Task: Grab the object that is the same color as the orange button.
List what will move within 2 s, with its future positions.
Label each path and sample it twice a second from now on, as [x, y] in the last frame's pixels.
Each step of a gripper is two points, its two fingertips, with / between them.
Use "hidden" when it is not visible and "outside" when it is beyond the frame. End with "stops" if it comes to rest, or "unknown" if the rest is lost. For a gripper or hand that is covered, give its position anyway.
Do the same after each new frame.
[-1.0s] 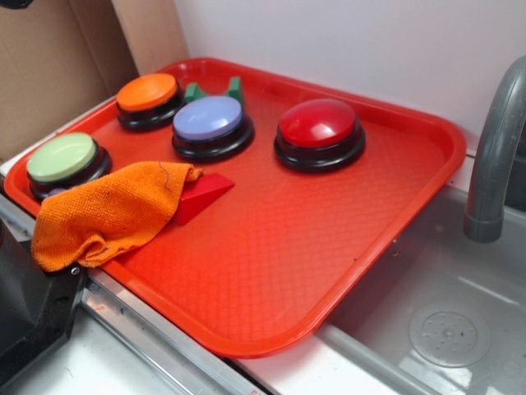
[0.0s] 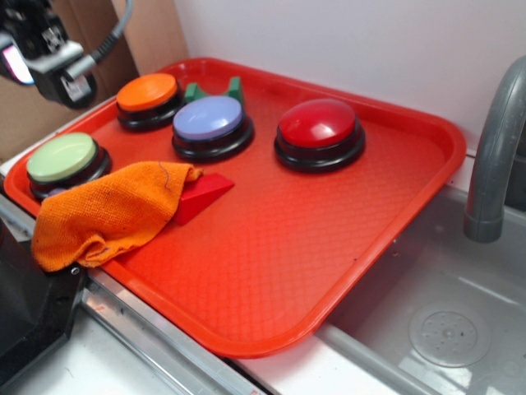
black robot gripper: [77, 105]/[29, 83] [123, 181]/[75, 156] [141, 220]/[91, 193] [146, 228]/[102, 203] [144, 228]/[119, 213]

